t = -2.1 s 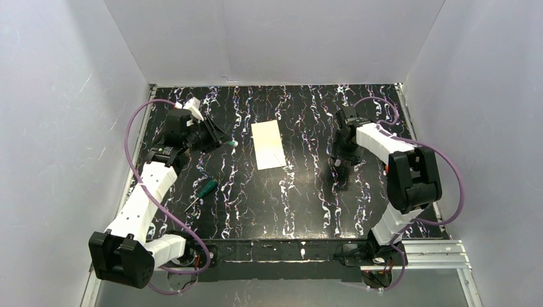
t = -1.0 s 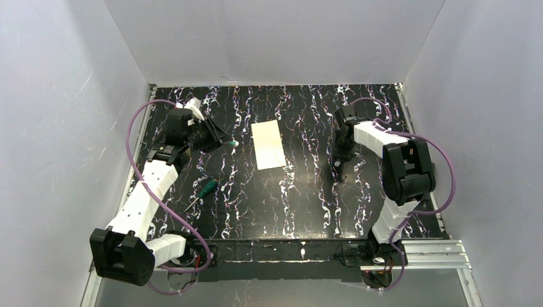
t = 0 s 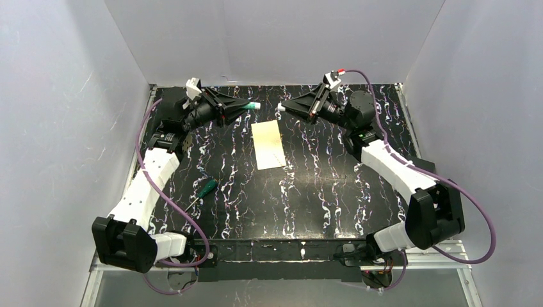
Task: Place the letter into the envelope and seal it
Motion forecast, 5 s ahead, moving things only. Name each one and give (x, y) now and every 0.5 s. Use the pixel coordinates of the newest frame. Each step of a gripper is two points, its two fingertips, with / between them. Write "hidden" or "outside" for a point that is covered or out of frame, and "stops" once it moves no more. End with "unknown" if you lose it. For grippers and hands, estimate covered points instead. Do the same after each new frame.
green and white glue stick: (249, 106) (250, 104) (251, 102) (252, 101) (251, 101) (250, 102) (249, 102) (254, 111) (256, 120) (250, 117) (249, 135)
small white glue cap: (281, 107) (275, 105) (268, 103) (264, 102) (262, 102) (260, 102) (257, 101) hidden hidden (243, 111) (243, 126)
robot's left gripper: (248, 105)/(248, 101) (250, 102)/(249, 98) (250, 101)/(249, 97) (250, 100)/(249, 96) (249, 100)/(249, 96) (251, 100)/(251, 96) (249, 106)/(248, 102) (259, 110)/(258, 106) (264, 123)/(264, 119) (261, 129)/(262, 128) (255, 144)/(256, 146)
robot's right gripper: (283, 103)/(282, 105) (266, 103)/(266, 106) (265, 101)/(264, 104) (264, 98)/(264, 100) (260, 97)/(260, 99) (259, 96)/(259, 99) (253, 100)/(254, 102) (248, 95)/(249, 98) (245, 106)/(246, 108) (261, 98)/(266, 107) (260, 114)/(272, 116)

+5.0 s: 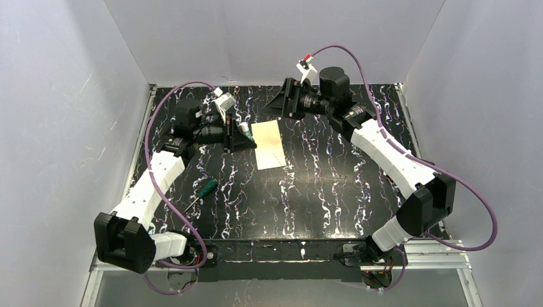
green and white glue stick: (249, 134) (251, 142) (252, 142) (252, 143) (252, 143) (253, 140) (252, 140) (244, 152) (242, 156) (241, 160) (241, 162)
small white glue cap: (243, 126) hidden hidden hidden hidden hidden hidden (245, 146) (243, 149) (241, 153) (241, 154)
robot's left gripper: (255, 143)/(257, 144) (255, 157)/(256, 159) (255, 156)/(257, 158) (255, 154)/(257, 157) (254, 154)/(256, 156) (254, 149)/(256, 150) (252, 142)/(255, 144) (241, 165)/(245, 165) (236, 164)/(240, 163) (231, 168)/(244, 166) (210, 132)/(236, 125)
robot's right gripper: (260, 111)/(271, 113) (251, 131)/(264, 131) (247, 138)/(259, 138) (250, 139)/(255, 139) (255, 138)/(259, 139) (254, 135)/(257, 136) (259, 128)/(272, 130) (280, 113)/(293, 120) (287, 126)/(301, 132) (299, 135)/(313, 142) (321, 130)/(343, 137)

